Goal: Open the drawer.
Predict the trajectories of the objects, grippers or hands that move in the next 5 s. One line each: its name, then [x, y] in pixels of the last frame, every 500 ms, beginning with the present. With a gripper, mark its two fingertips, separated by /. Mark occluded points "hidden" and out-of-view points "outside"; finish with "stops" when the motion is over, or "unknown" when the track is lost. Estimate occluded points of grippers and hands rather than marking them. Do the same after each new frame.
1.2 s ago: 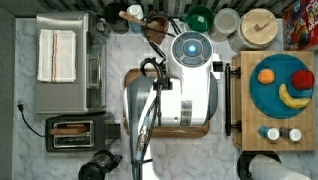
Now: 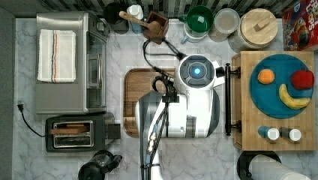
wooden drawer with black handle: [269, 100] [269, 100] [269, 100] [269, 100] [269, 100] [269, 100] [269, 100] [269, 100] [267, 100] [257, 100] [241, 100]
gripper: [200, 95]/[178, 85] [210, 102]/[187, 100] [224, 104]/[201, 103] [238, 101]/[214, 100] [243, 97]/[219, 96] [241, 99]/[219, 99] [236, 101]/[215, 102] [237, 103]/[216, 102] [234, 101]/[213, 99] [222, 98]/[202, 96] [201, 97]/[181, 95]

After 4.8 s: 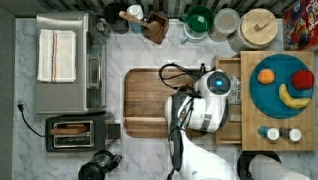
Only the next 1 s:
wooden drawer with black handle: [247, 100] [231, 100] [225, 100]
gripper: [209, 97]/[189, 94] [190, 97]/[171, 97] [186, 97]/[166, 96]

